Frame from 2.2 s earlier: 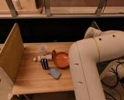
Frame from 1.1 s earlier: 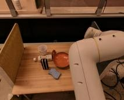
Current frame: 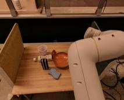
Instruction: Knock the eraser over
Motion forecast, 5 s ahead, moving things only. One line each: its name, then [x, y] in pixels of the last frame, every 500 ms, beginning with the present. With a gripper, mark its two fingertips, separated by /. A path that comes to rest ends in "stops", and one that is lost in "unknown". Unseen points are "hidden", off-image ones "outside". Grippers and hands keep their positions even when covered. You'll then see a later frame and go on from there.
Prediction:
robot's right gripper: [80, 52]/[78, 52] [74, 54]/[73, 55] [70, 58]/[69, 58] [70, 59]/[70, 59] [69, 60]/[68, 60] [65, 61]/[64, 61] [58, 65]/[58, 66] [57, 66]/[57, 67] [51, 70]/[51, 71] [47, 71]/[46, 72] [47, 71]/[47, 72]

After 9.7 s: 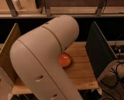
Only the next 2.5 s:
robot's right gripper: [47, 71]/[47, 72] [47, 71]/[47, 72] [47, 71]/[47, 72] [47, 71]/[47, 72] [47, 69]/[47, 69] [45, 65]/[44, 66]

